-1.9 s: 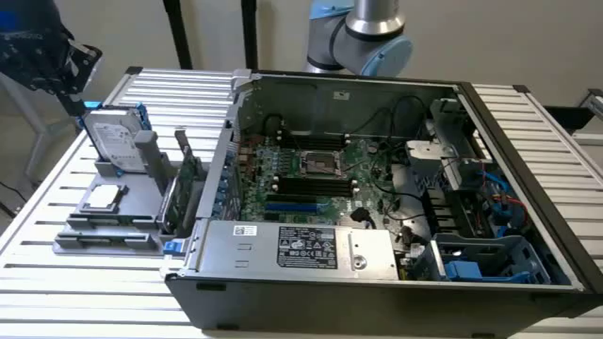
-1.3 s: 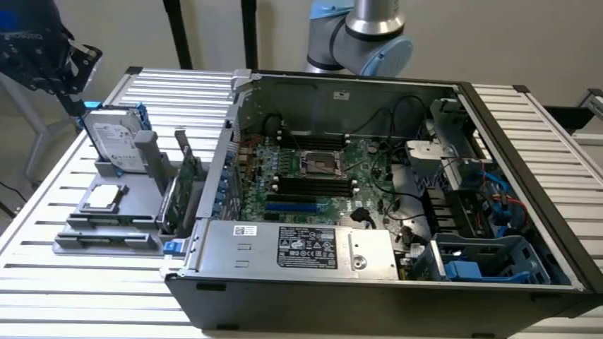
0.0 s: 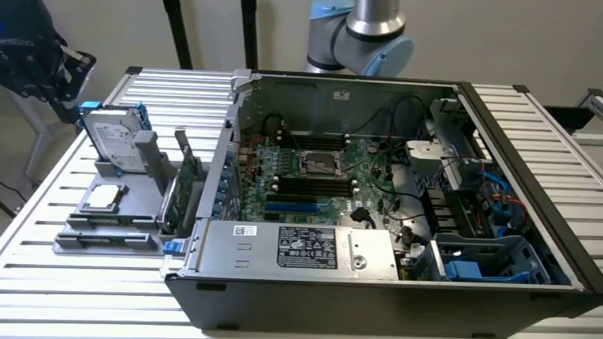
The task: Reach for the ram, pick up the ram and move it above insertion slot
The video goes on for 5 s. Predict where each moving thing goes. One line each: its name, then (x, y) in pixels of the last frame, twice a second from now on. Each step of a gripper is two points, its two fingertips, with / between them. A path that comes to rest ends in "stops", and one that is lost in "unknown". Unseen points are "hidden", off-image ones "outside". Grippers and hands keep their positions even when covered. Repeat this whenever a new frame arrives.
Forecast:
gripper: (73, 121)/(73, 121) (65, 132)/(65, 132) (64, 141)/(63, 141) (70, 147)/(69, 147) (77, 152)/(76, 152) (77, 154)/(76, 154) stops

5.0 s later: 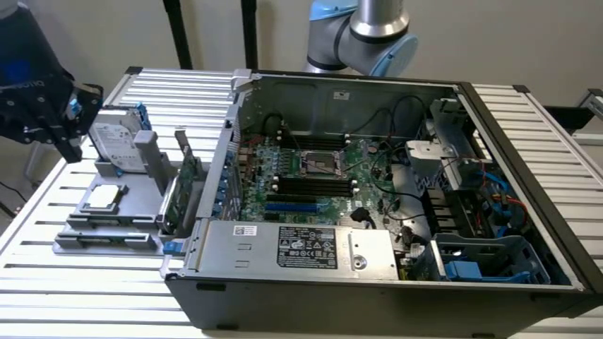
gripper: (77, 159)/(76, 159) (77, 160)/(77, 160) (77, 161)/(77, 161) (78, 162)/(77, 163) (78, 164)/(77, 164) (78, 165)/(78, 165) (78, 166)/(78, 167) (79, 168)/(78, 168) stops

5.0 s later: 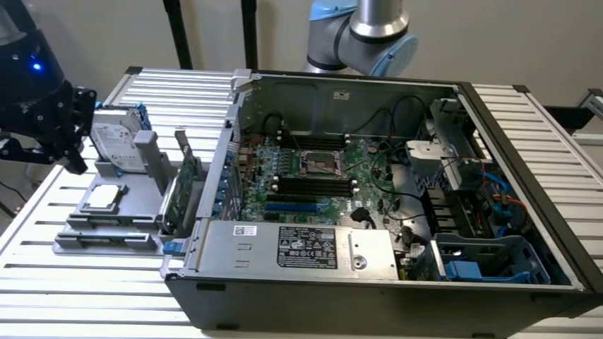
gripper: (79, 171)/(79, 172) (79, 173)/(79, 173) (80, 174)/(79, 175) (80, 176)/(80, 177) (81, 178)/(79, 181) (86, 176)/(77, 189) (90, 178)/(77, 196) (92, 183)/(80, 201) (95, 187)/(83, 205) (97, 192)/(86, 210) (99, 197)/(88, 215)

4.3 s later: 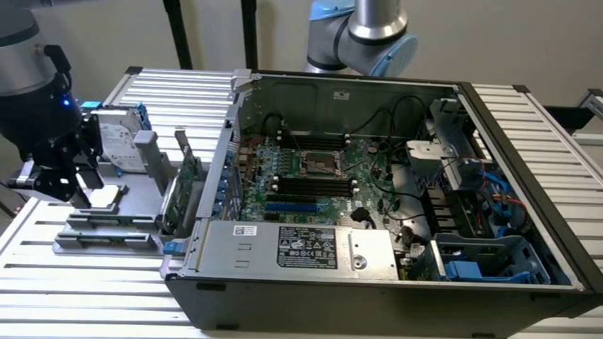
gripper: (96, 190)/(85, 208) (98, 195)/(87, 213) (100, 200)/(89, 219) (101, 206)/(91, 224) (102, 211)/(93, 230) (104, 215)/(95, 234) (106, 219)/(98, 237) (108, 222)/(100, 240) (109, 225)/(101, 244) (111, 229)/(103, 247) (113, 232)/(105, 249)

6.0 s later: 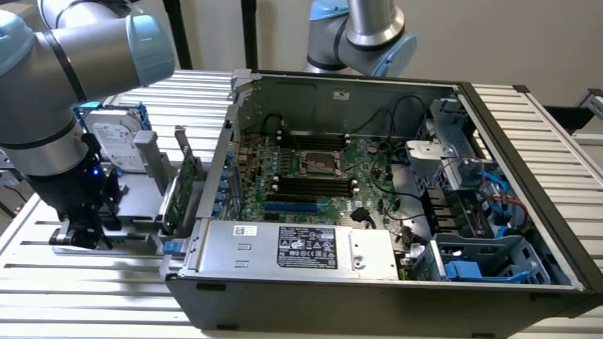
green RAM stick: (103, 238) (103, 238) (103, 238) (104, 237) (104, 237) (102, 236) (101, 233) (99, 229) (98, 220) (96, 211) (95, 202)
gripper: (114, 232)/(105, 250) (114, 233)/(106, 251) (113, 237)/(108, 247) (111, 240)/(110, 243) (111, 240)/(110, 242) (110, 238)/(109, 241) (109, 236)/(108, 238) (107, 231)/(106, 233) (102, 224)/(101, 226) (99, 215)/(98, 217) (100, 205)/(98, 208)

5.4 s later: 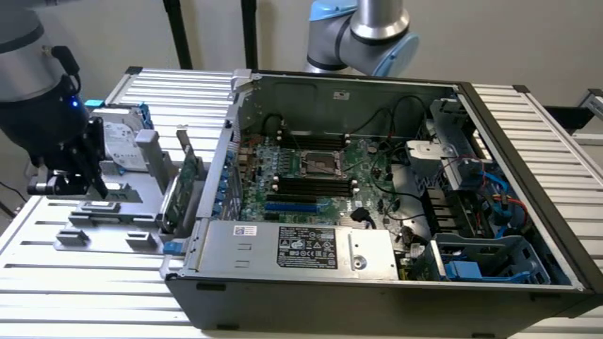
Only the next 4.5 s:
green RAM stick: (94, 195) (93, 181) (94, 169) (100, 156) (108, 142) (122, 131) (139, 125) (160, 125) (181, 124) (198, 124)
gripper: (100, 195)/(99, 197) (100, 183)/(99, 186) (101, 171)/(100, 174) (110, 158)/(109, 161) (122, 145)/(121, 147) (136, 131)/(135, 134) (153, 125)/(153, 128) (174, 124)/(173, 127) (194, 125)/(194, 128) (215, 126)/(215, 128)

